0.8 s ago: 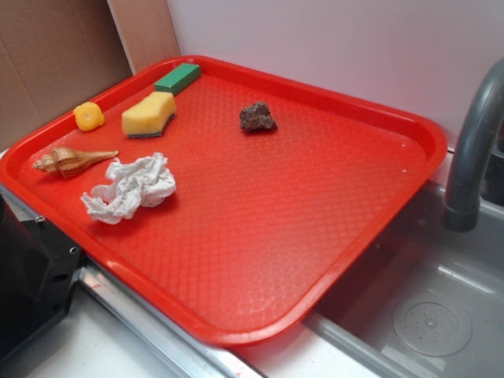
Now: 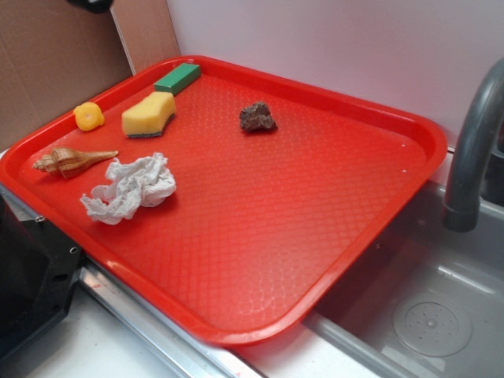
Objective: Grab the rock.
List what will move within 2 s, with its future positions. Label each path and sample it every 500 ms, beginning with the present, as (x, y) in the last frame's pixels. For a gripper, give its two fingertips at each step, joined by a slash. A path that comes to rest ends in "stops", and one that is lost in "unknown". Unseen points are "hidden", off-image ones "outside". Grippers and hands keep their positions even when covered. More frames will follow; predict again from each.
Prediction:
robot's right gripper: outside/(109, 7) (202, 51)/(229, 70) (224, 83)/(249, 105) (251, 110)/(271, 132) (254, 120)/(272, 138)

